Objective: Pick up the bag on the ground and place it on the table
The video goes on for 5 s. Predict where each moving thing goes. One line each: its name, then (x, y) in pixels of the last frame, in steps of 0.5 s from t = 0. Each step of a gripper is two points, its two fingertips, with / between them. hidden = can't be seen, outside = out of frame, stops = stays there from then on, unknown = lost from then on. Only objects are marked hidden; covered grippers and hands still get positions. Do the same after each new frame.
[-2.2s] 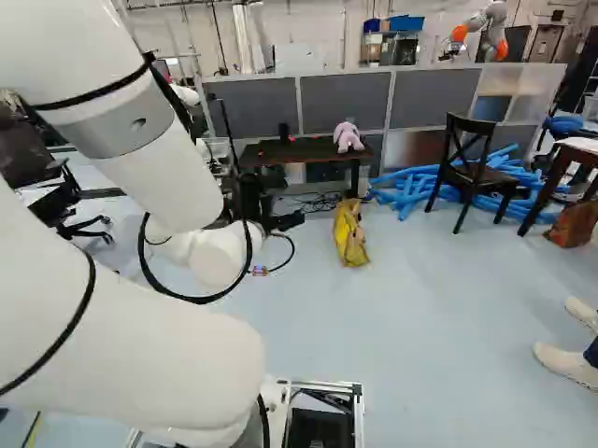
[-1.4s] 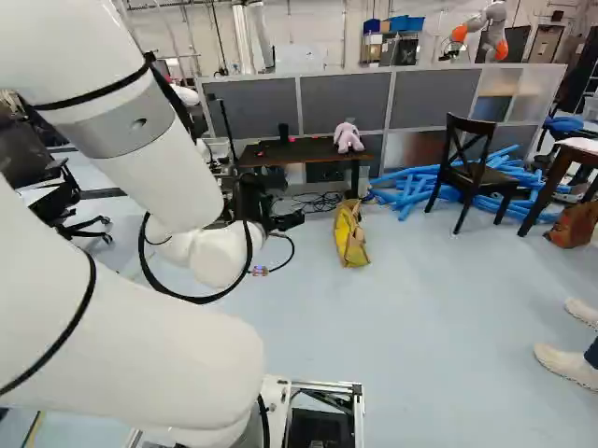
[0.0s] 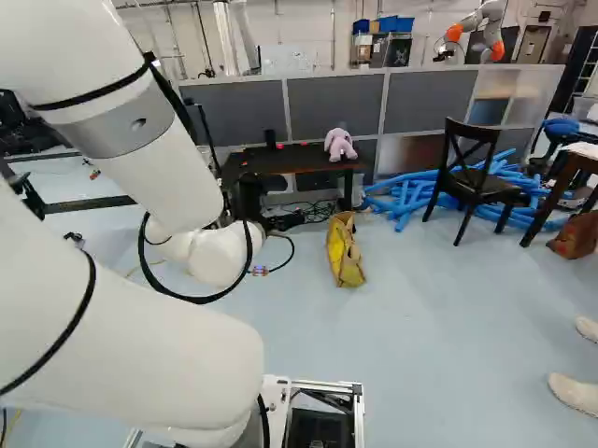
yellow and tan tote bag: (345, 251) (328, 259) (323, 271) (317, 286) (311, 300) stops
robot's right gripper: (258, 211)/(300, 213) (258, 211)/(300, 213) (258, 211)/(300, 213) (258, 211)/(300, 213) (258, 211)/(300, 213) (260, 208)/(301, 210) (272, 208)/(310, 210) (281, 215)/(316, 217) (286, 223)/(320, 225) (289, 232)/(321, 233) (289, 242)/(320, 242)

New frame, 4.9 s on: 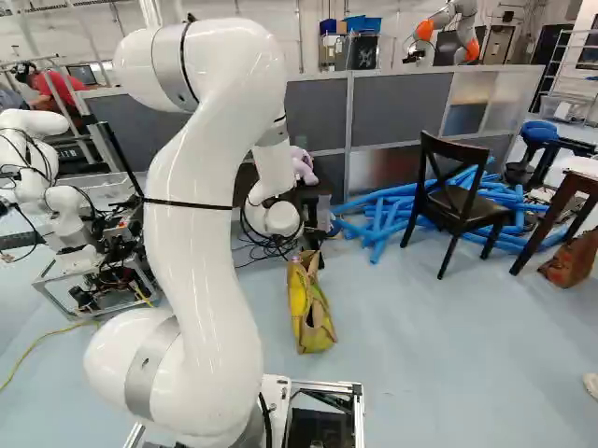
robot's right gripper: (289, 240)/(320, 240) (289, 250)/(320, 245) (290, 256)/(320, 251) (292, 263)/(321, 258) (295, 270)/(323, 266) (297, 277)/(325, 272) (299, 282)/(326, 278) (302, 287)/(328, 283) (305, 291)/(331, 288) stops

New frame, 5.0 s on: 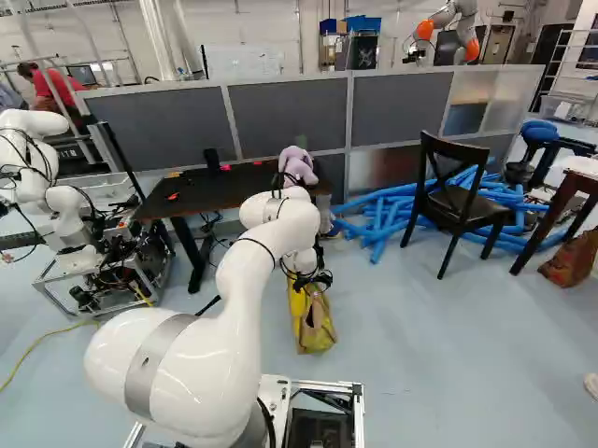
robot's right gripper: (303, 292)/(327, 288) (303, 292)/(327, 288) (303, 292)/(327, 288) (303, 292)/(327, 288) (303, 292)/(327, 288) (312, 292)/(319, 291) (315, 292)/(316, 292) (315, 292)/(316, 292) (313, 295)/(314, 295) (312, 298)/(313, 298) (311, 293)/(312, 293)

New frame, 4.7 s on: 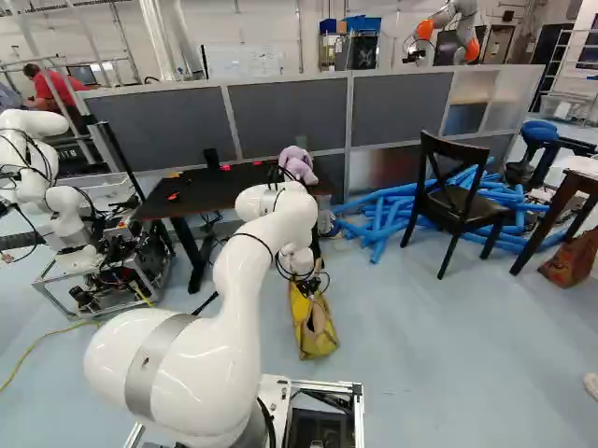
yellow and tan tote bag: (312, 311) (307, 312) (301, 313) (297, 315) (295, 319) (293, 319) (292, 319) (291, 318) (291, 314) (291, 308) (290, 303)
robot's right gripper: (312, 297)/(312, 297) (309, 291)/(310, 291) (299, 291)/(300, 291) (294, 294)/(295, 294) (292, 299)/(293, 299) (289, 304)/(290, 304) (288, 300)/(289, 300) (286, 298)/(287, 298) (286, 292)/(287, 291) (286, 284)/(288, 284) (286, 278)/(287, 278)

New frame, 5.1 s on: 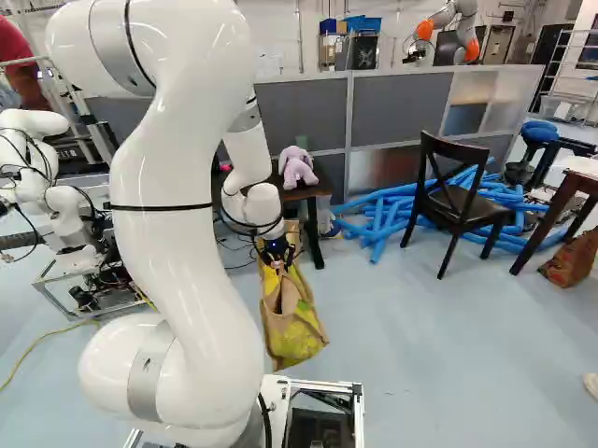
yellow and tan tote bag: (290, 302) (289, 297) (288, 291) (287, 287) (285, 282) (284, 276) (282, 270) (279, 263) (277, 255) (274, 247) (270, 238)
robot's right gripper: (285, 277)/(287, 277) (284, 271)/(286, 271) (283, 265)/(285, 265) (282, 259)/(284, 259) (281, 253)/(283, 252) (279, 246)/(281, 246) (278, 240)/(279, 240) (276, 232)/(278, 231) (274, 223)/(276, 223) (273, 214)/(274, 214) (271, 204)/(272, 204)

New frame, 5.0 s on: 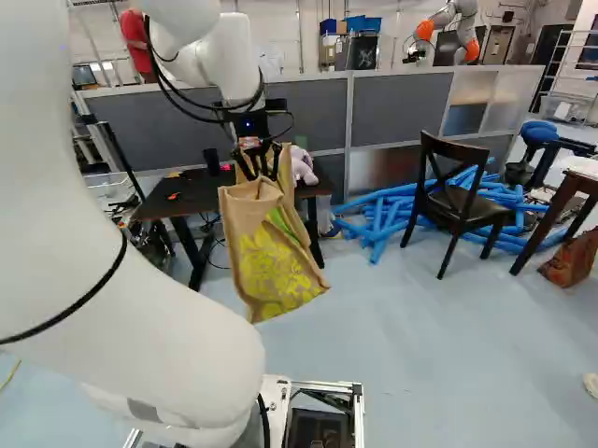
yellow and tan tote bag: (270, 238) (266, 229) (263, 223) stops
robot's right gripper: (271, 204)/(272, 204) (269, 192)/(270, 192) (267, 186)/(269, 185) stops

